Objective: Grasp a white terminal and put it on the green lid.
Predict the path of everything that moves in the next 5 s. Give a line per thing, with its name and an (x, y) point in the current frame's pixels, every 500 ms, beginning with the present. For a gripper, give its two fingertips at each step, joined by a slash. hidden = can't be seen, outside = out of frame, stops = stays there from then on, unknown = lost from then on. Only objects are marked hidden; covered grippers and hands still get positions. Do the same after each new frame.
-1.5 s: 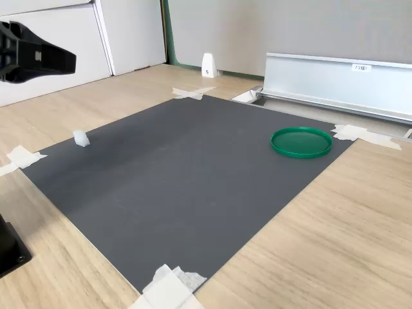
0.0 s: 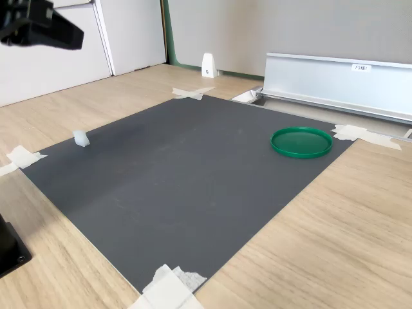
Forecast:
black gripper: (82, 41)/(81, 40) (82, 30)/(87, 25) (49, 18)/(71, 17) (28, 15)/(71, 10) (31, 57)/(72, 41) (43, 101)/(81, 84) (55, 122)/(89, 104) (56, 128)/(90, 110) (64, 139)/(96, 121) (68, 147)/(99, 127) (71, 148)/(95, 135)

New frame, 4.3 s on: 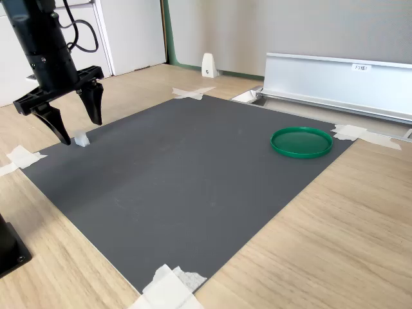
white terminal block: (81, 138) (81, 138) (82, 138) (108, 79) (218, 45) (264, 70) (288, 107) (303, 131) stops
black gripper: (68, 145)/(100, 125) (67, 149)/(99, 131) (78, 147)/(90, 139) (105, 87)/(114, 83) (212, 55)/(224, 50) (257, 79)/(270, 76) (281, 115)/(294, 113) (292, 132)/(316, 128) (285, 125)/(326, 117) outside outside

